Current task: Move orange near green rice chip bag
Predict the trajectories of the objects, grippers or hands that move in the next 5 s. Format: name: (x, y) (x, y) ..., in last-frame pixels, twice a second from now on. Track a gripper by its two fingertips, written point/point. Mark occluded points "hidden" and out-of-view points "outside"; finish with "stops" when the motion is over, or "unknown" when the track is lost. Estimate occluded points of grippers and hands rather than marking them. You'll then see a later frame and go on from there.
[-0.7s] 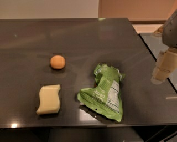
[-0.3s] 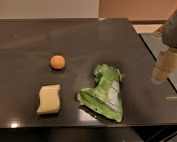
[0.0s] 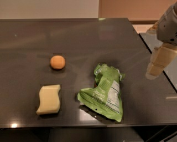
orange: (58, 62) (58, 62) (58, 62) (58, 62) (58, 62) (58, 62) (58, 62) (58, 62) (58, 64) (60, 65) (70, 65)
robot gripper: (150, 77)/(148, 32) (131, 68)/(131, 29) (111, 64)/(113, 28) (90, 62)/(96, 30) (75, 64)/(81, 34) (63, 68)/(70, 39) (57, 72)/(63, 44) (54, 74)/(59, 48) (53, 73)/(57, 54) (57, 71)/(60, 60) (66, 71)/(69, 60)

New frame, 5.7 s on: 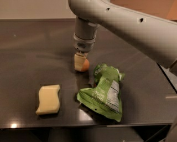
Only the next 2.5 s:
orange: (82, 65) (88, 65) (94, 65) stops
robot gripper: (78, 70)/(81, 60) (84, 70)/(87, 61) (90, 71)/(93, 62) (91, 71)/(95, 59) (90, 74)/(95, 55) (90, 73)/(96, 50)

